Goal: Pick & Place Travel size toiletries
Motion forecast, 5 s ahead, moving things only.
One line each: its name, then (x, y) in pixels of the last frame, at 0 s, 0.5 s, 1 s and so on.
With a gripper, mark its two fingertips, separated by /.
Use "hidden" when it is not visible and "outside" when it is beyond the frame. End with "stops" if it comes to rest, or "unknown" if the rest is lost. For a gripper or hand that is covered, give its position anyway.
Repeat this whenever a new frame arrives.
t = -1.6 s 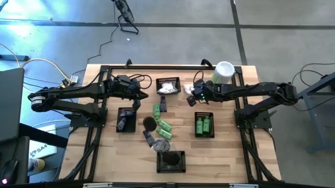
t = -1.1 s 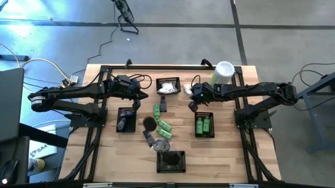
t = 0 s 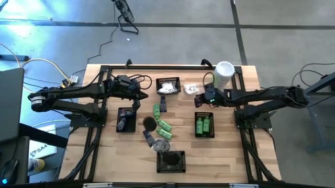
robot's right gripper: (196, 95)/(196, 95) (203, 98)/(203, 98) (202, 96)/(202, 96) (201, 97)/(201, 96) (198, 96)/(203, 97) (199, 94)/(204, 95) (197, 94)/(201, 95) (194, 94)/(198, 95) (196, 94)/(198, 94) (197, 94)/(197, 94) (195, 88)/(195, 88)

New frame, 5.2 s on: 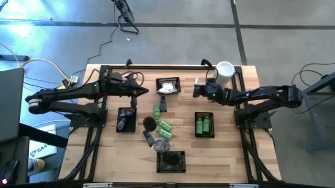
clear bag of white items: (196, 83) (191, 78) (182, 77) (171, 78) (166, 80) (168, 83) (171, 83) (174, 83) stops
robot's left gripper: (149, 91)/(149, 91) (136, 89)/(136, 90) (137, 93)/(137, 93) stops
robot's right gripper: (194, 85)/(194, 85) (191, 83)/(191, 83) (183, 81)/(183, 81) (172, 82)/(172, 82) (168, 85)/(168, 85) (171, 86)/(171, 86) (171, 87)/(172, 86) (169, 90)/(171, 87) (170, 94)/(171, 91) (179, 96)/(180, 94) (180, 98)/(180, 98)

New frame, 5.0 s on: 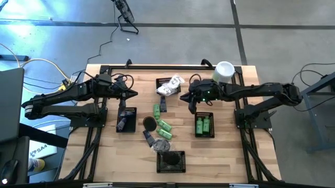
robot's left gripper: (138, 93)/(138, 94) (138, 93)/(138, 94) (138, 93)/(138, 94) (138, 93)/(138, 94) (140, 92)/(140, 93) (146, 94)/(146, 95) (152, 97)/(152, 97) (156, 98)/(156, 99) (160, 104)/(160, 104) (160, 106)/(160, 107) (163, 105)/(162, 106)
robot's right gripper: (180, 98)/(180, 98) (179, 103)/(179, 103) (186, 101)/(186, 100) (194, 99)/(194, 99) (202, 96)/(202, 96) (205, 96)/(205, 96) stops

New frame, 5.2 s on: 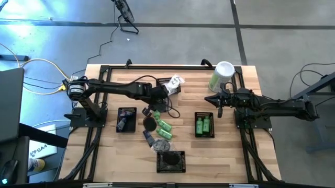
robot's left gripper: (163, 104)/(161, 107) (165, 103)/(159, 110) (161, 104)/(154, 112) (159, 108)/(151, 114) (160, 109)/(152, 114) (160, 110)/(153, 115) (160, 111)/(155, 115) (159, 113)/(154, 117) (160, 113)/(156, 117) (161, 112)/(156, 117) (162, 111)/(159, 117)

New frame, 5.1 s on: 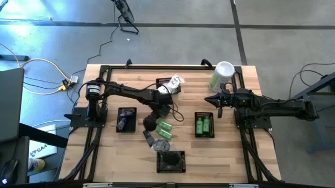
small green bottle: hidden (170, 109) (190, 100) (196, 95) (195, 95) (193, 96) stops
robot's left gripper: (163, 111)/(160, 116) (173, 108)/(171, 114) (191, 97)/(190, 104) (196, 91)/(196, 98) (193, 92)/(193, 99) (191, 94)/(191, 100) stops
robot's right gripper: (204, 99)/(204, 99) (204, 99)/(204, 99) (204, 99)/(204, 99) (204, 97)/(204, 97) (199, 99)/(200, 94) (195, 101)/(195, 94) (195, 100)/(195, 95) (195, 99)/(195, 94) (193, 99)/(193, 94) (193, 98)/(193, 93) (192, 99)/(194, 92)

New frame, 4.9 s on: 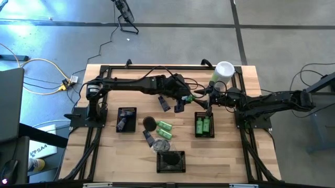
small green bottle: (191, 97) (191, 97) (191, 97) (191, 97) (191, 97) (191, 97) (191, 97) (191, 97) (193, 100) (199, 109) (202, 117)
robot's left gripper: (191, 96)/(191, 102) (191, 95)/(191, 102) (191, 95)/(191, 102) (191, 95)/(191, 102) (191, 95)/(191, 102) (191, 95)/(191, 102) (191, 95)/(191, 102) (192, 94)/(192, 102) (189, 92)/(189, 100) (184, 85)/(184, 92) (182, 86)/(183, 92)
robot's right gripper: (192, 99)/(194, 92) (190, 100)/(191, 92) (190, 99)/(191, 92) (190, 99)/(191, 92) (190, 98)/(191, 92) (191, 97)/(191, 94) (191, 97)/(191, 94) (190, 97)/(191, 94) (192, 98)/(193, 95) (199, 103)/(200, 101) (203, 116)/(203, 114)

